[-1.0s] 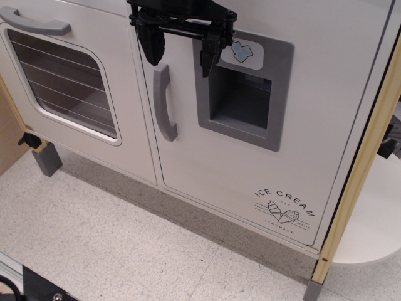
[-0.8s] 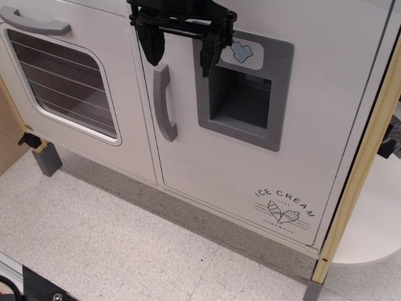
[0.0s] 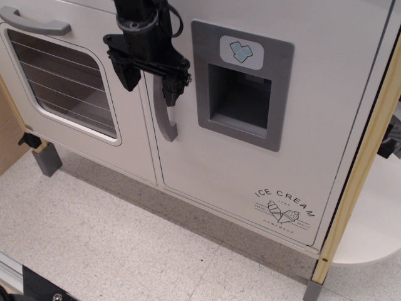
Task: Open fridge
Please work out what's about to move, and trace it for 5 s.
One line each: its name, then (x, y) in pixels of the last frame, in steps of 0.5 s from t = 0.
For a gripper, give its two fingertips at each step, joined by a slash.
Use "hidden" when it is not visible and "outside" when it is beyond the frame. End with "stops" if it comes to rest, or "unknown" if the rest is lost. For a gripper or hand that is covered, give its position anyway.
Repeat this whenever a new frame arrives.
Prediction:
white toy fridge door: (258, 105) (258, 105) (258, 105) (252, 108) (245, 110) (245, 110) (247, 109) (249, 108) (250, 108) (240, 112) (230, 117)
black robot gripper: (130, 90)/(170, 106) (133, 87)/(169, 103) (149, 100)/(168, 107) (142, 115)/(157, 120) (119, 127)/(142, 136) (96, 120)/(129, 131) (82, 111)/(119, 117) (68, 102)/(109, 103) (68, 92)/(111, 87) (73, 111)/(113, 105) (78, 130)/(115, 123)

